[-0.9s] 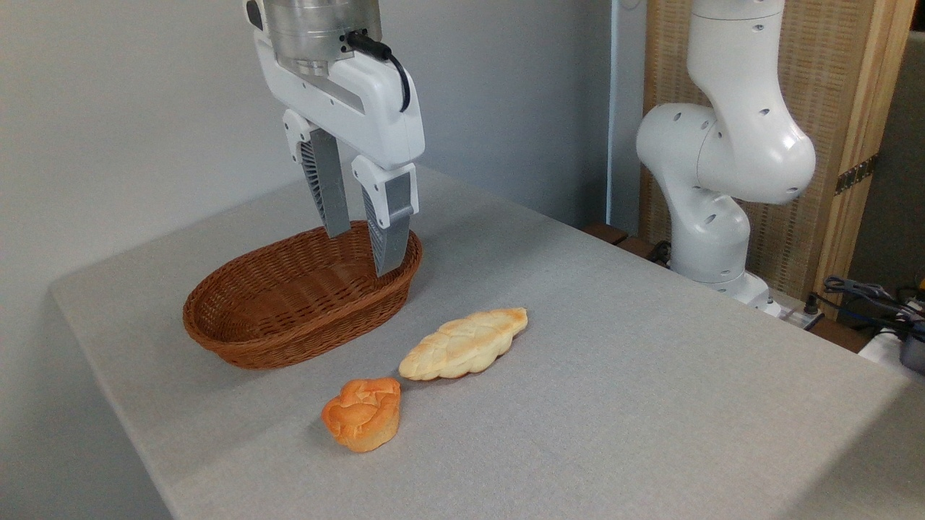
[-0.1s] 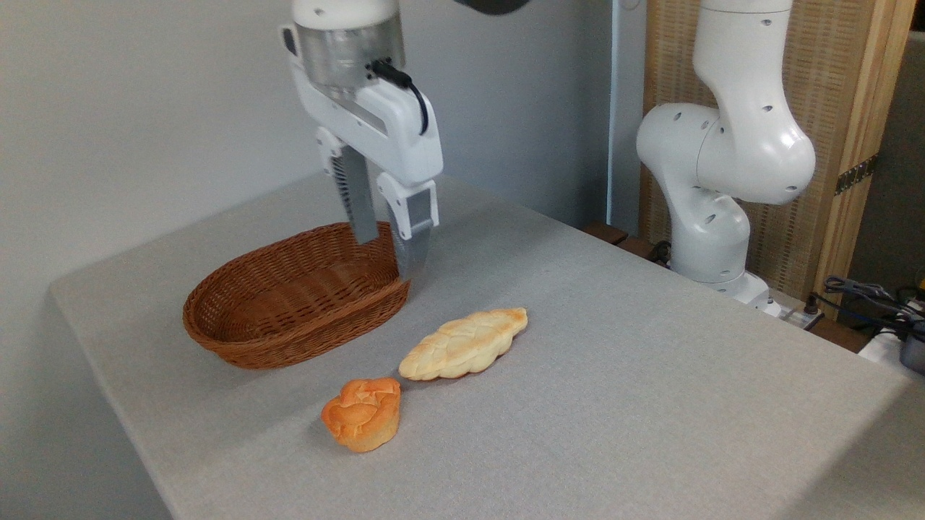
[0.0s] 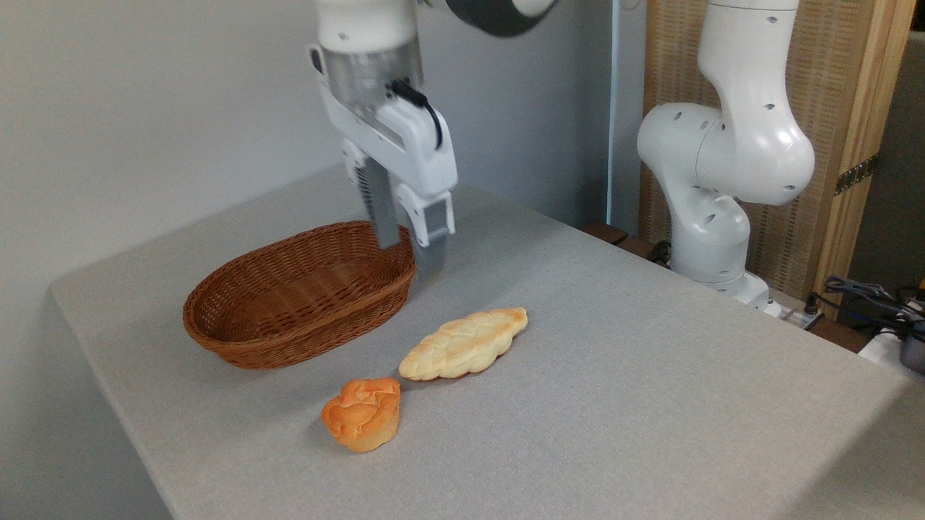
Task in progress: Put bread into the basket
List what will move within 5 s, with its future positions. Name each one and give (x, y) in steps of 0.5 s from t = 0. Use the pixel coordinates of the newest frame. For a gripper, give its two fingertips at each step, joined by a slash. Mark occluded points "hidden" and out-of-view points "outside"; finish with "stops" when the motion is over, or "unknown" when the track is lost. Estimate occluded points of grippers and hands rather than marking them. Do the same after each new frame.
long pale braided bread: (462, 344) (462, 344) (462, 344) (462, 344) (462, 342) (449, 338) (368, 314) (287, 289) (274, 293) (279, 303) (282, 309)
robot gripper: (389, 246)/(429, 282) (438, 308)/(474, 347) (454, 326)/(486, 355) (455, 329)/(484, 357) (458, 332)/(481, 351) (447, 326)/(465, 344) (367, 301)/(385, 318) (288, 277)/(305, 293) (275, 263)/(301, 284) (278, 253)/(315, 280) (289, 246)/(334, 277)

